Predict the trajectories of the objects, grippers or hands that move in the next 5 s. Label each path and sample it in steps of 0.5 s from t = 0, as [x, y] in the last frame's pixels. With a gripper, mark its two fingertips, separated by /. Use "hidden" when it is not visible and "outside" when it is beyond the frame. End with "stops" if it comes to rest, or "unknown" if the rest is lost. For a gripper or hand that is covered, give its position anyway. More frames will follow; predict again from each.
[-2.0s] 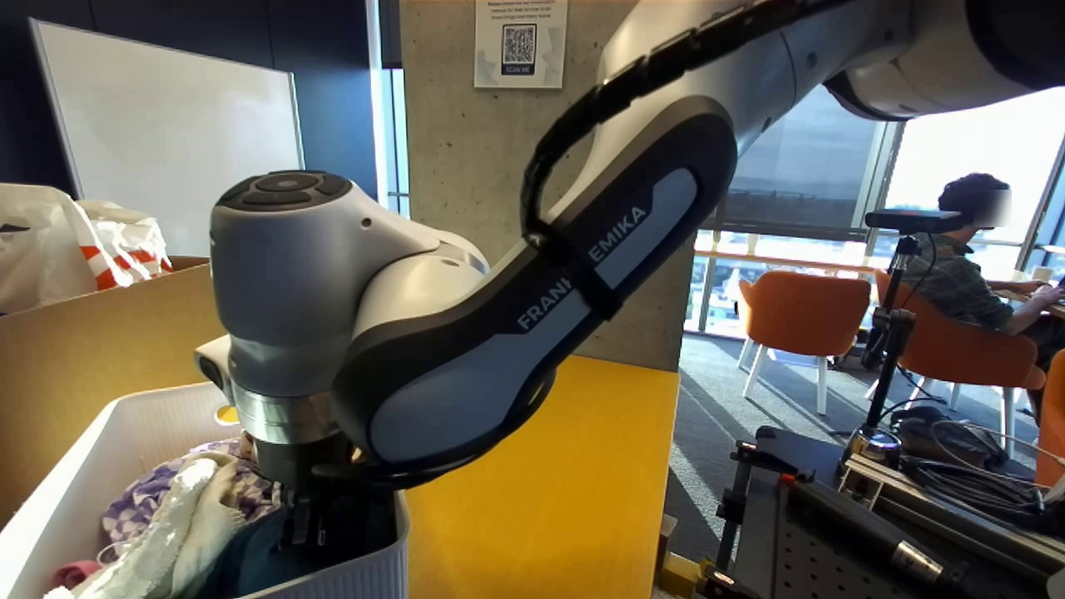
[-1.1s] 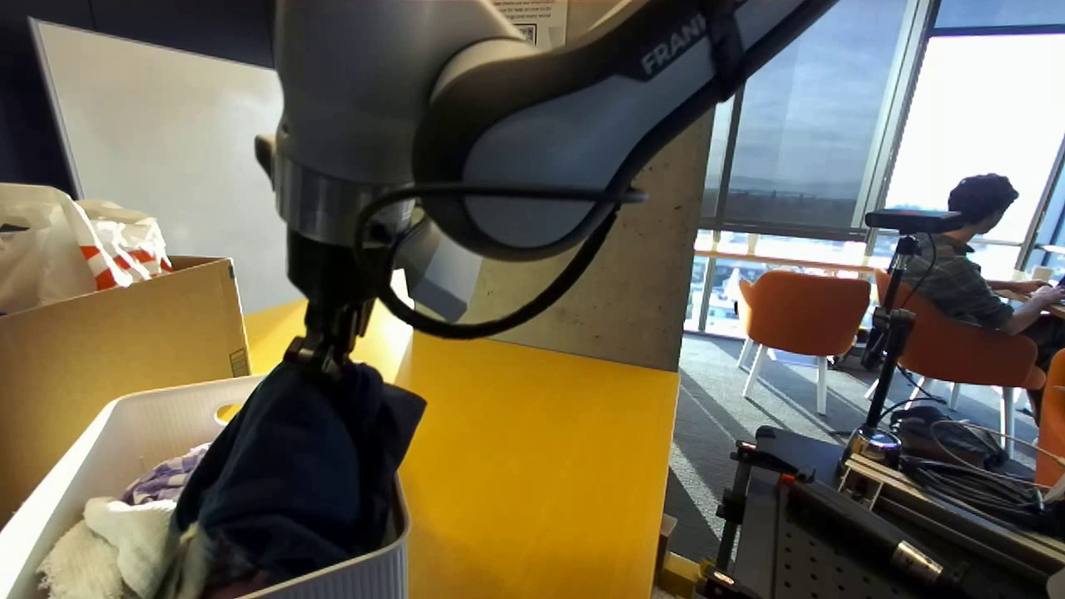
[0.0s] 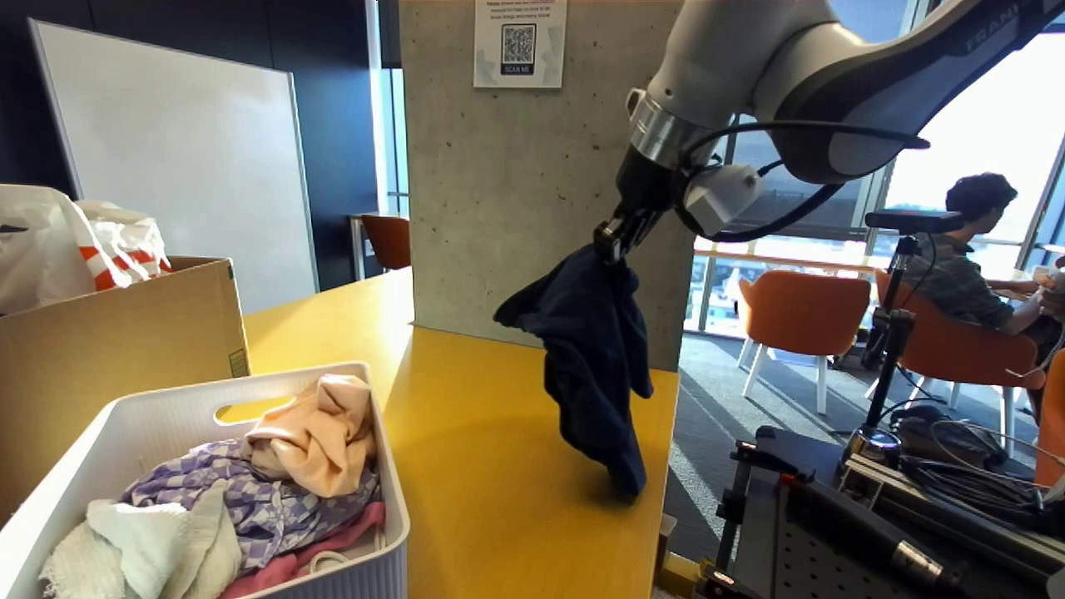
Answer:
dark blue garment: [589, 349] [597, 366] [619, 375] [634, 378] [599, 393] [532, 454] stops
gripper: [606, 269]/[602, 273] [633, 287]/[629, 290] [637, 319]/[632, 321] [652, 291]/[646, 293] [579, 320]/[574, 325] [526, 328]/[497, 354] [602, 334]/[565, 369] [629, 342]/[601, 371] [607, 379]/[598, 413] [596, 383]/[604, 416] [560, 390]/[575, 421]

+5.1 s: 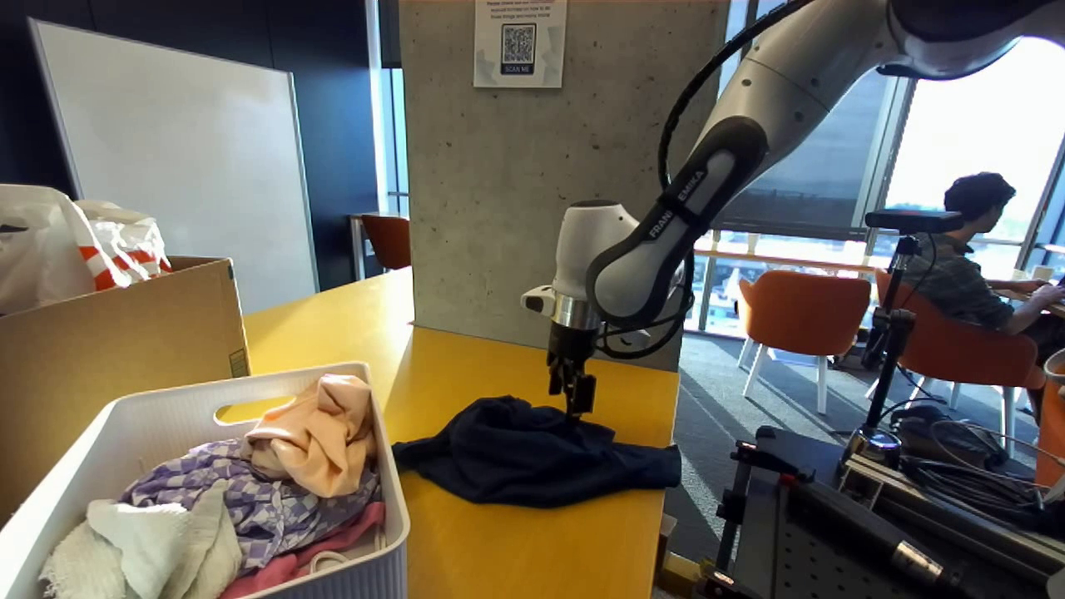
dark blue garment: [532, 454] [532, 454] [536, 456] [543, 459] [543, 459] [543, 459] [541, 464] [539, 472] [536, 480] [581, 464] [632, 444]
gripper: [553, 395]/[569, 426] [541, 422]/[560, 451] [551, 439]/[574, 468] [572, 432]/[595, 461] [581, 420]/[604, 448] [583, 424]/[605, 451] [586, 435]/[594, 446] [584, 441]/[585, 442] [560, 439]/[560, 441] [619, 346]/[619, 347] [657, 298]/[653, 309]

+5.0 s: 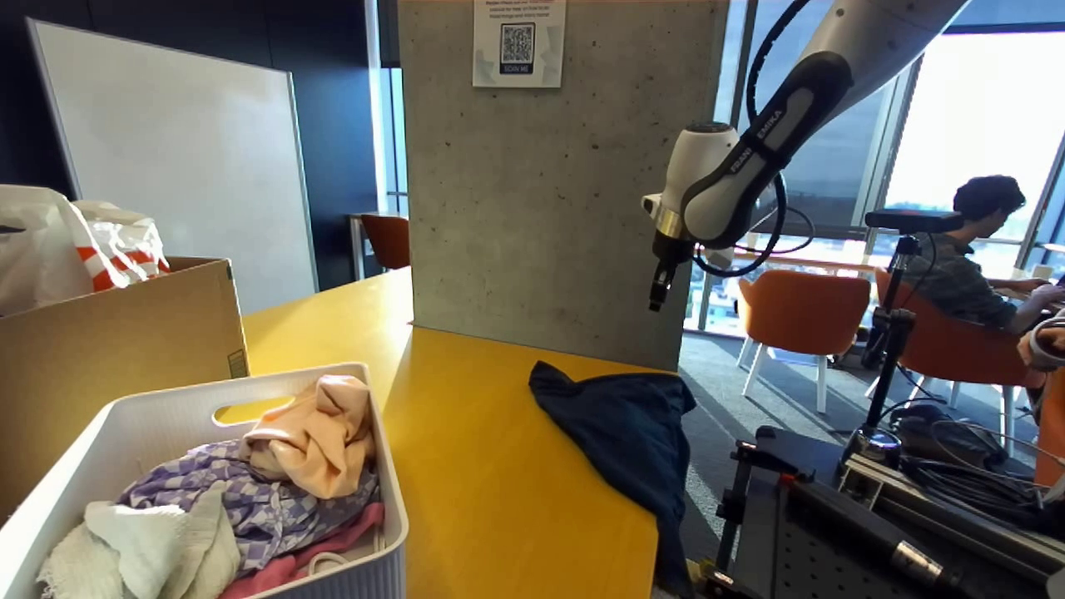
gripper: [657, 298]/[653, 309] [638, 338]/[617, 362] [674, 373]/[647, 395] [671, 367]/[647, 382] [658, 382]/[636, 392] [688, 397]/[666, 403] [696, 393]/[673, 398] [685, 394]/[661, 399] [667, 403]/[644, 406] [654, 409]/[631, 413] [646, 409]/[624, 413]

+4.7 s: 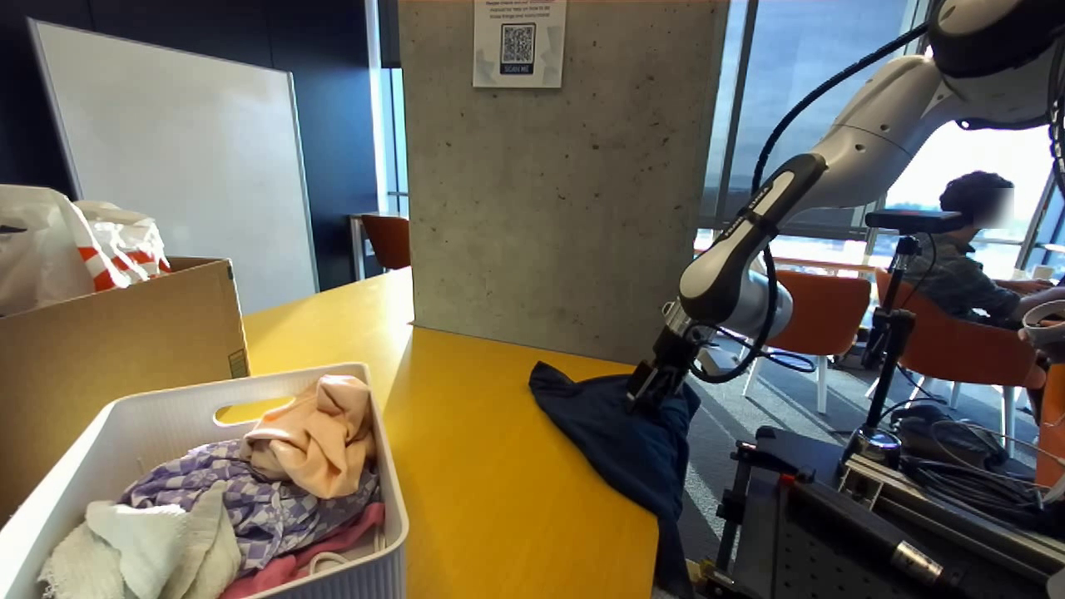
dark blue garment: [632, 444] [632, 444] [634, 446] [634, 447] [638, 442] [636, 430] [607, 404] [573, 413] stops
gripper: [649, 409]/[626, 412] [645, 412]/[625, 417] [639, 421]/[632, 422] [630, 402]/[629, 402] [642, 376]/[641, 376] [652, 357]/[650, 357] [554, 294]/[553, 294] [515, 282]/[500, 286] [561, 341]/[533, 354] [588, 371]/[563, 383] [616, 410]/[592, 418]

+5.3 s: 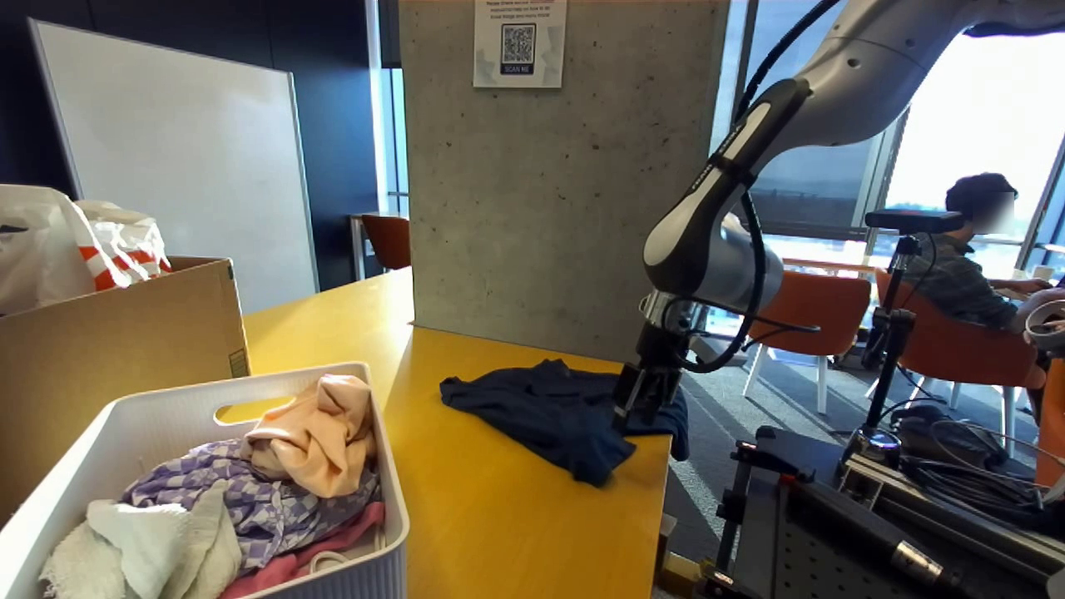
gripper: [644, 425]/[618, 432] [646, 412]/[619, 417] [633, 438]/[606, 444] [642, 444]/[614, 448] [641, 446]/[613, 451] [634, 451]/[615, 455] [617, 450]/[614, 451] [621, 450]/[621, 450] [658, 402]/[657, 403] [575, 359]/[574, 359] [454, 311]/[448, 314]

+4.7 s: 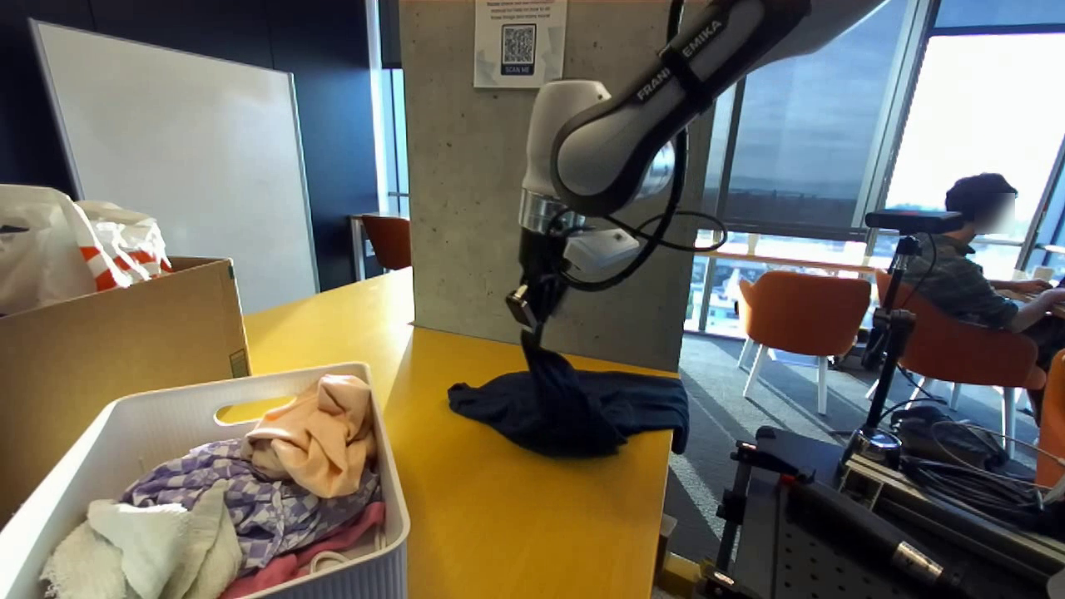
dark blue garment: [569, 408] [550, 417] [549, 418] [549, 418] [549, 418] [549, 418] [549, 418] [549, 418] [547, 418] [538, 421] [528, 421]
gripper: [531, 343]/[530, 343] [455, 317]/[443, 325] [512, 348]/[486, 367] [589, 381]/[558, 395] [608, 382]/[577, 390] [604, 401]/[572, 408] [604, 427]/[572, 435] [601, 421]/[568, 429] [579, 420]/[545, 433] [562, 430]/[527, 446] [541, 427]/[504, 444]

